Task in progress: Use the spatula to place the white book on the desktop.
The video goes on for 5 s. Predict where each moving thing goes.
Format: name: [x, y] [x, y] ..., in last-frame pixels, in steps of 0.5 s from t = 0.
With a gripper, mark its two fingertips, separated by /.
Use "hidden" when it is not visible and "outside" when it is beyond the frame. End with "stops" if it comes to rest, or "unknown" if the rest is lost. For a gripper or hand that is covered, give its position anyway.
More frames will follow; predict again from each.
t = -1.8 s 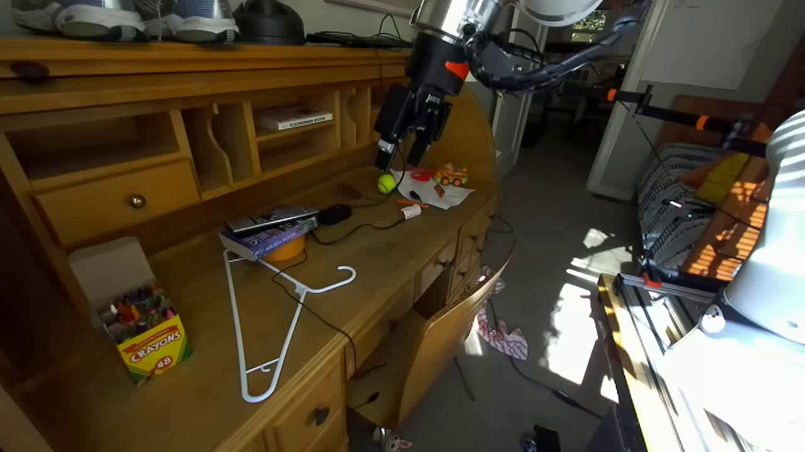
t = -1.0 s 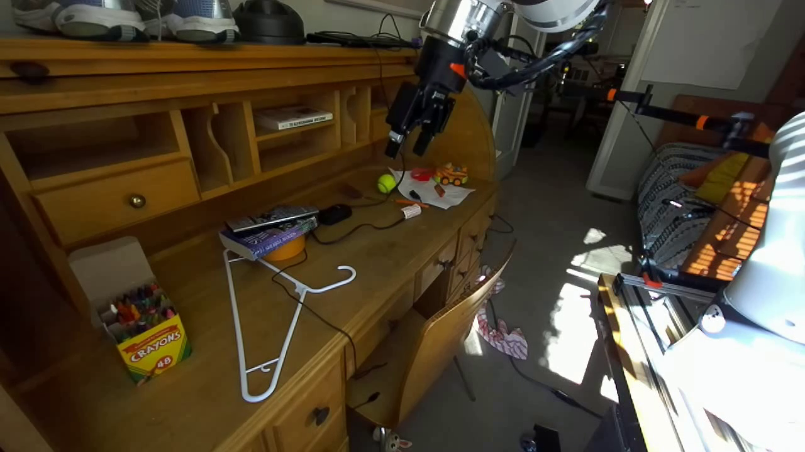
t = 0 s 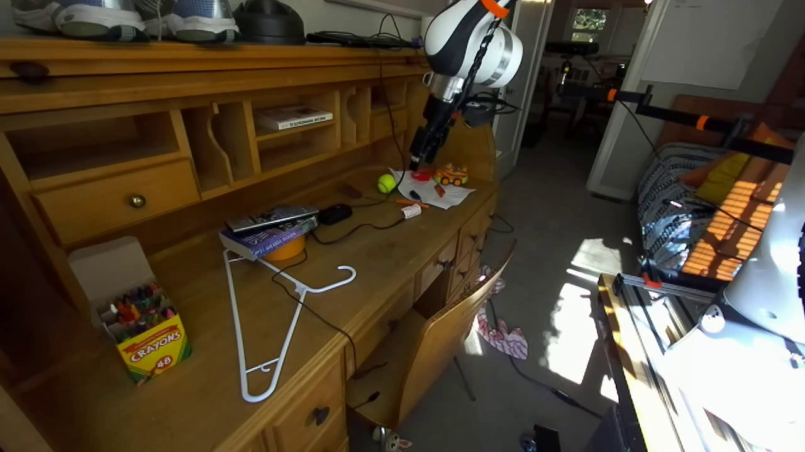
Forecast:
gripper: [428, 163]/[414, 171] [429, 177]/[414, 186] [427, 176]/[412, 186] [423, 176]/[410, 186] [420, 189]/[407, 200] [416, 191]/[405, 201] [411, 193]/[402, 202] [406, 197]/[397, 207] [410, 197]/[402, 205] [411, 200]/[405, 206] [409, 203]/[406, 205]

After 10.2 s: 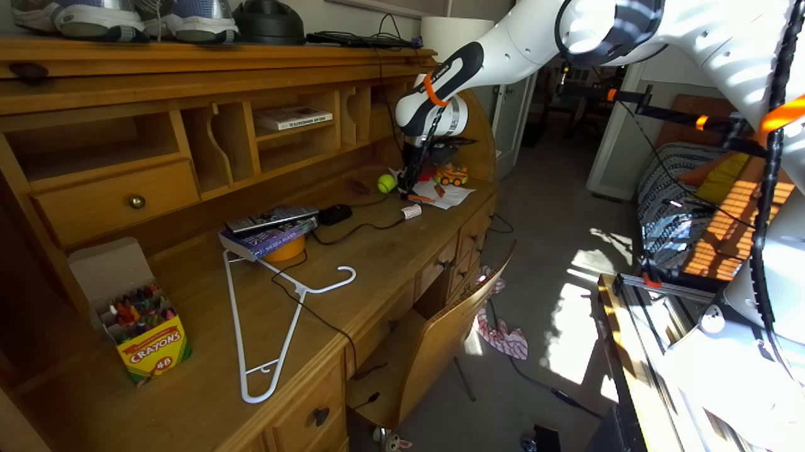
spatula with orange handle: [386, 197] [404, 186] [423, 174] [443, 159] [440, 132] [427, 116] [409, 110] [397, 113] [392, 109] [385, 110] [383, 111]
gripper: [408, 197]/[405, 199] [422, 186]/[420, 188] [446, 176]/[445, 179] [465, 155]/[465, 158] [462, 126]/[463, 129] [453, 104]/[453, 106] [432, 103]/[431, 106] [419, 109]/[418, 111] [415, 105]/[414, 107] [407, 105]/[405, 107] [404, 107]/[403, 109]

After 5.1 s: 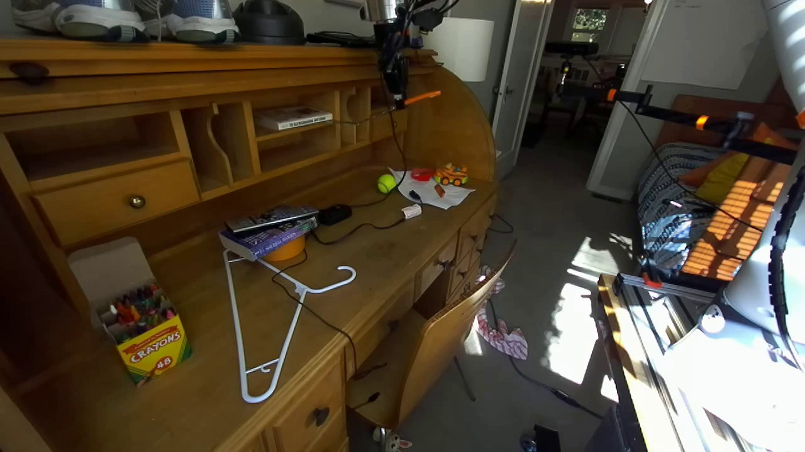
spatula with orange handle: [382, 112] [380, 111] [378, 110] [377, 109] [377, 108] [377, 107] [375, 107] [374, 110] [371, 113] [365, 113] [356, 112]
gripper: [404, 106]/[403, 108] [403, 104]/[401, 107] [398, 104]/[396, 106] [399, 104]/[397, 106] [399, 102]/[398, 104] [399, 102]/[397, 103] [396, 101]/[394, 103] [396, 104]/[394, 106] [393, 106]/[391, 108] [387, 107]/[384, 109] [380, 107]/[377, 109]

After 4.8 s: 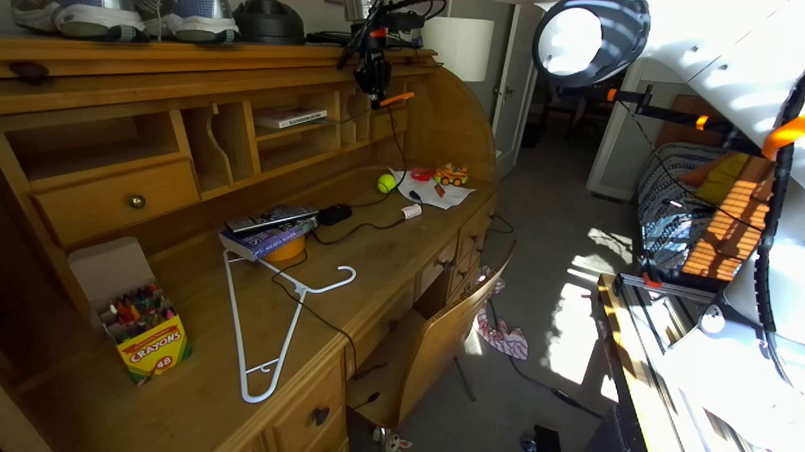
spatula with orange handle: [360, 113] [350, 111] [341, 109] [333, 109] [330, 109] [332, 110] [340, 115] [351, 120] [355, 121] stops
white book: [291, 117] [289, 116] [288, 116] [288, 115] [287, 114] [287, 113] [288, 113] [303, 122] [324, 154] [346, 191] [356, 208]
gripper: [383, 107]/[379, 109] [376, 106]/[373, 108] [363, 103]/[359, 105] [354, 105]/[350, 107] [350, 107]/[346, 109] [353, 110]/[349, 112] [359, 120]/[357, 122] [368, 122]/[367, 124] [375, 122]/[375, 124] [377, 121]/[377, 123] [380, 120]/[383, 123]

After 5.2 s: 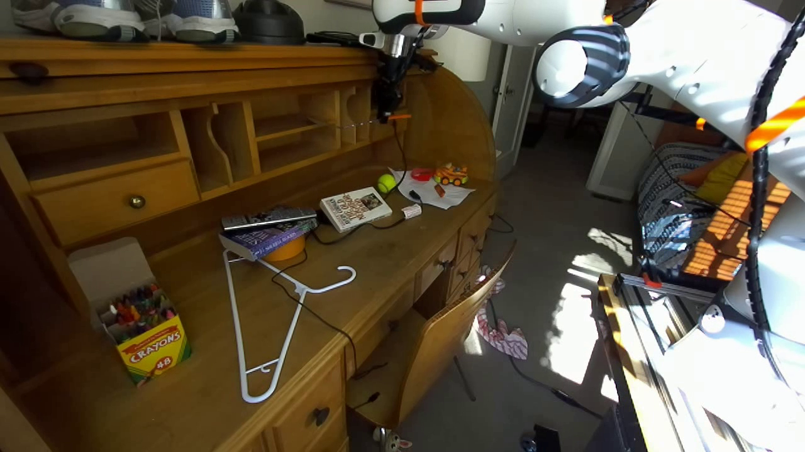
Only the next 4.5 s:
spatula with orange handle: [360, 122] [369, 134] [374, 148] [372, 153] [375, 166] [374, 179] [373, 188] [372, 197] stops
gripper: [382, 120]/[385, 123] [391, 128]/[395, 130] [396, 143]/[399, 145] [393, 146]/[394, 147] [398, 166]/[399, 167] [392, 177]/[391, 179] [387, 178]/[386, 180] [392, 166]/[387, 172] [394, 161]/[386, 171] [385, 159]/[387, 170]

